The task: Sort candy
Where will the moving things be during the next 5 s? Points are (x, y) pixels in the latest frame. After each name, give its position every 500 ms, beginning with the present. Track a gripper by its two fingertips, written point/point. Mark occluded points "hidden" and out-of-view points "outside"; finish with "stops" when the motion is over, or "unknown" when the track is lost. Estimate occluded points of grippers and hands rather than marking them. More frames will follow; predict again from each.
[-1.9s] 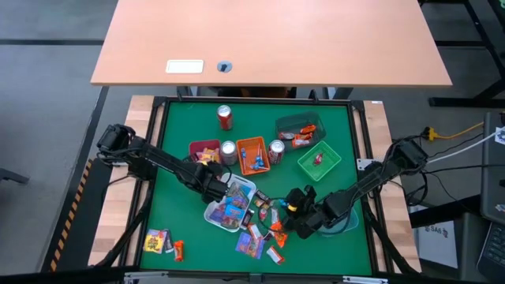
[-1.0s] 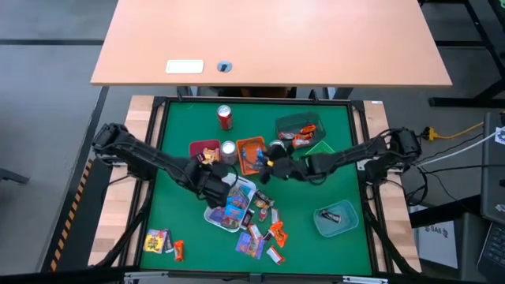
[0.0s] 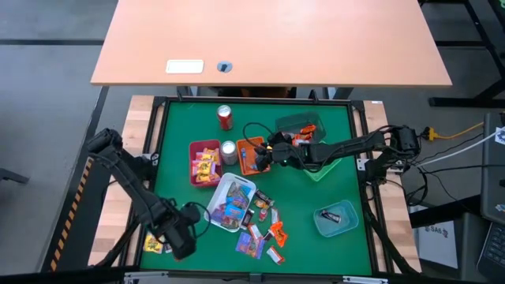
orange candy bar: (178, 250) (178, 250) (178, 250) hidden hidden hidden hidden (217, 231) (232, 221) (243, 218) (250, 215)
white bin of candy packets: (230, 203) (230, 203) (230, 203) (230, 203) (230, 203) (230, 203) (230, 203) (231, 201) (235, 194) stops
robot's left gripper: (182, 229)/(185, 236) (170, 244)/(175, 249) (172, 253)/(178, 256) (177, 257)/(183, 259) (175, 259)/(181, 261) (179, 258)/(181, 259) (195, 253)/(196, 253) (217, 238)/(218, 240) (233, 227)/(234, 229) (243, 228)/(244, 229) (251, 218)/(252, 220)
robot's right gripper: (255, 148)/(261, 144) (255, 149)/(262, 144) (254, 151)/(261, 145) (254, 152)/(261, 146) (254, 152)/(261, 146) (252, 161)/(257, 154) (249, 181)/(250, 172) (253, 200)/(252, 192) (257, 219)/(258, 211) (254, 213)/(255, 205) (249, 208)/(250, 201)

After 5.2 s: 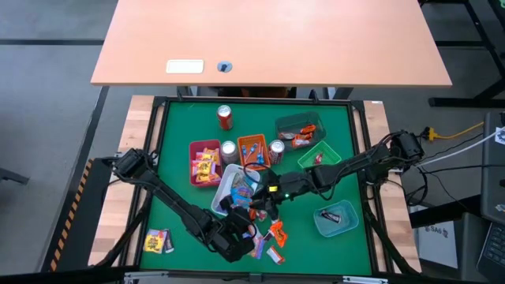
orange candy bar: (252, 214) (254, 212) (255, 208) (256, 204) (266, 189) (287, 156) (296, 132) (292, 128) stops
purple candy packet: (250, 245) (250, 245) (250, 245) (250, 245) (250, 245) (250, 245) (250, 245) (250, 245) (250, 245) (248, 245) (248, 232)
robot's left gripper: (253, 217)/(254, 218) (255, 213)/(255, 215) (255, 213)/(256, 214) (255, 211)/(257, 215) (253, 214)/(257, 223) (251, 219)/(255, 228) (242, 239)/(244, 249) (242, 245)/(243, 255) (246, 242)/(247, 251) (245, 246)/(246, 248) (246, 249)/(246, 249)
robot's right gripper: (249, 206)/(251, 198) (251, 205)/(252, 199) (251, 203)/(251, 202) (251, 202)/(252, 201) (261, 174)/(262, 173) (297, 122)/(297, 122) (300, 121)/(301, 121) (299, 123)/(302, 121) (296, 137)/(301, 131) (294, 147)/(298, 141) (297, 186)/(298, 179)

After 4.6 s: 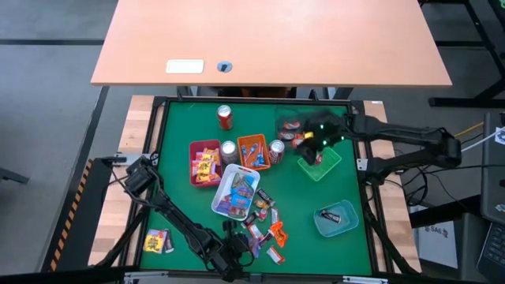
purple candy packet: (248, 245) (248, 228) (248, 211) (243, 207) (239, 204) (236, 201) hidden hidden (234, 202) stops
orange candy packet: (278, 234) (278, 234) (278, 234) (278, 234) (278, 234) (278, 234) (277, 235) (278, 237) (281, 227) (289, 181) (299, 133)
robot's left gripper: (245, 247)/(245, 248) (248, 248)/(248, 248) (245, 213)/(245, 213) (243, 194)/(245, 200) (242, 191)/(246, 200) (243, 192)/(246, 200) (243, 192)/(246, 200) (243, 192)/(246, 200) (242, 194)/(245, 203) (243, 204)/(246, 213) (237, 220)/(239, 229)
robot's right gripper: (294, 154)/(297, 148) (299, 193)/(300, 185) (298, 225)/(298, 216) (293, 240)/(294, 231) (283, 241)/(285, 234) (280, 237)/(282, 229) (279, 239)/(281, 231) (279, 238)/(280, 236) (282, 238)/(282, 237) (290, 185)/(290, 183) (302, 131)/(303, 130)

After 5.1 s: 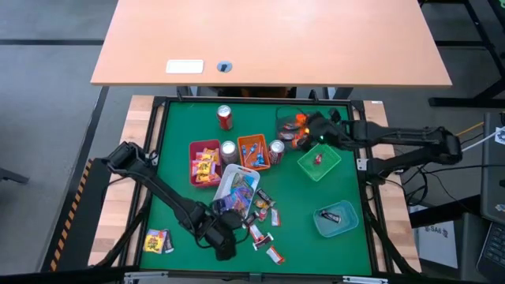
orange candy packet: (301, 125) (300, 127) (292, 133) stops
yellow candy packet: (155, 241) (155, 241) (155, 241) hidden hidden hidden hidden hidden hidden hidden (209, 160)
robot's left gripper: (234, 225)/(236, 235) (204, 239)/(207, 248) (176, 249)/(182, 256) (155, 245)/(162, 251) (153, 240)/(161, 245) (153, 239)/(159, 246) (161, 242)/(161, 243) (168, 248)/(168, 248) (199, 231)/(199, 231) (221, 197)/(221, 197) (215, 173)/(215, 173)
robot's right gripper: (304, 125)/(306, 124) (308, 120)/(310, 118) (304, 125)/(311, 118) (304, 125)/(311, 119) (304, 127)/(311, 121) (304, 128)/(311, 121) (304, 128)/(311, 121) (303, 136)/(309, 129) (296, 164)/(299, 155) (292, 188)/(295, 179) (289, 203)/(293, 195)

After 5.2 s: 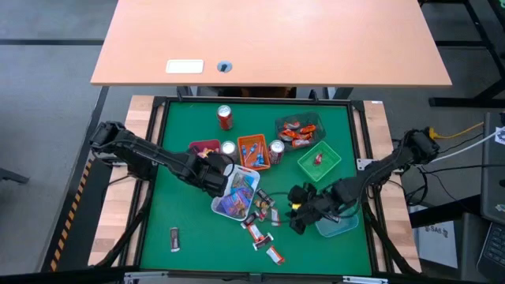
white and orange candy bar: (275, 216) (275, 216) (275, 216) (275, 214) (275, 212) (279, 197) (287, 156) (291, 130) (296, 129) stops
robot's left gripper: (212, 169)/(212, 169) (210, 164)/(213, 169) (210, 163)/(214, 169) (210, 163)/(215, 170) (210, 163)/(215, 170) (211, 164)/(216, 170) (212, 164)/(217, 170) (208, 183)/(212, 189) (188, 215)/(192, 222) (171, 232)/(177, 237) (165, 237)/(172, 240)
robot's right gripper: (285, 214)/(289, 205) (278, 221)/(282, 212) (273, 221)/(278, 214) (272, 218)/(278, 211) (274, 216)/(277, 212) (277, 211)/(279, 206) (285, 164)/(288, 160) (298, 132)/(301, 129) (302, 124)/(309, 119) stops

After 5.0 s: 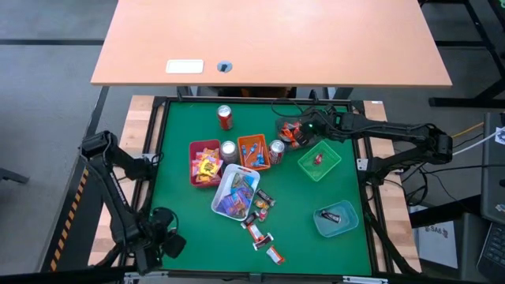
brown and silver chocolate bar: hidden hidden hidden hidden hidden hidden hidden (208, 229) (231, 221) (254, 209) (262, 200)
robot's left gripper: (165, 237)/(172, 240) (170, 242)/(177, 246) (171, 241)/(179, 244) (172, 240)/(179, 242) (171, 241)/(177, 243) (177, 239)/(181, 240) (187, 238)/(191, 239) (202, 238)/(205, 241) (231, 226)/(233, 229) (252, 206)/(254, 209) (262, 197)/(265, 200)
robot's right gripper: (302, 125)/(310, 118) (303, 126)/(311, 119) (303, 126)/(310, 119) (303, 126)/(311, 119) (301, 128)/(309, 121) (301, 130)/(308, 123) (294, 148)/(299, 140) (292, 177)/(295, 169) (281, 201)/(282, 192) (272, 200)/(274, 191) (266, 199)/(269, 190)

